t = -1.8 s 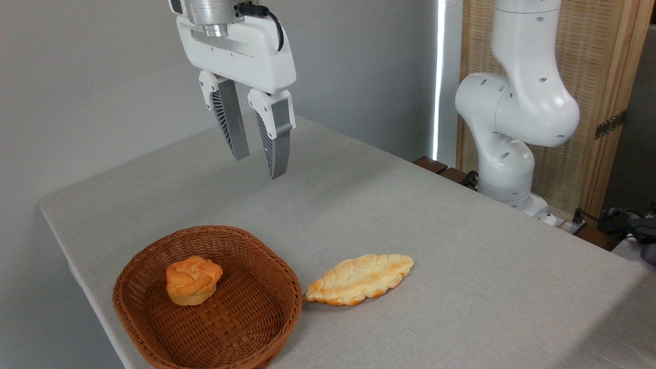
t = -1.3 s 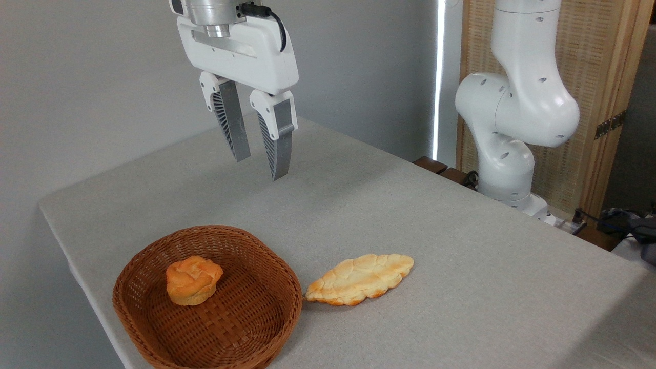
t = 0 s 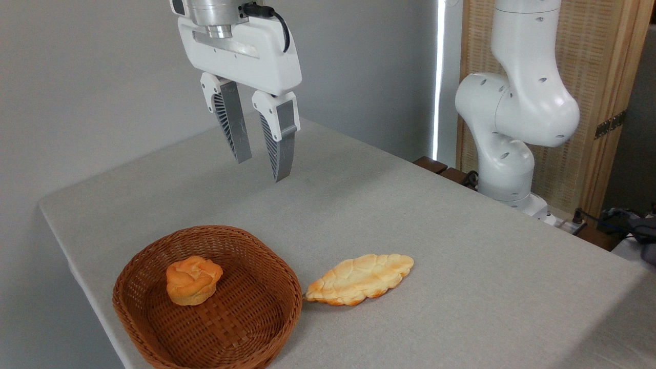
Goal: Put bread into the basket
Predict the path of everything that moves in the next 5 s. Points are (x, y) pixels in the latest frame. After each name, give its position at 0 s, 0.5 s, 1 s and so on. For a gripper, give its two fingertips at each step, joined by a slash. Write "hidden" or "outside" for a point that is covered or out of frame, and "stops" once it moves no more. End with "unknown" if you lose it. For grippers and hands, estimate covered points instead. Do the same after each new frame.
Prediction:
long pale braided bread: (361, 280) (361, 280) (361, 280) (361, 280) (361, 280) (361, 280) (358, 282) (353, 290) (353, 290) (350, 273) (346, 251)
white gripper with grey fingers: (245, 161)/(281, 179) (276, 175)/(310, 197) (307, 189)/(340, 214) (346, 212)/(376, 239) (390, 241)/(417, 269) (387, 253)/(413, 280) (373, 265)/(400, 292) (358, 276)/(383, 302) (351, 279)/(371, 301) (346, 261)/(365, 282) (343, 239)/(361, 258)

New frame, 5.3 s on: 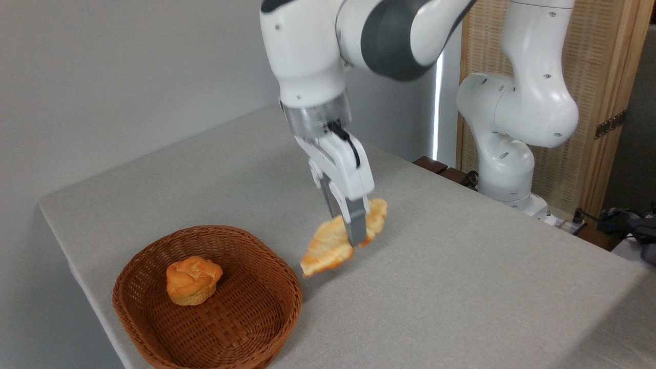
long pale braided bread: (343, 238) (272, 223) (229, 268) (219, 289) (224, 300) (233, 317) stops
white gripper with grey fingers: (340, 225)/(358, 244) (271, 211)/(289, 231) (229, 254)/(247, 275) (219, 275)/(237, 297) (216, 271)/(237, 299) (204, 244)/(231, 278) (196, 191)/(227, 221) (233, 147)/(269, 168) (246, 147)/(284, 165) (248, 150)/(285, 168) (248, 152)/(285, 170)

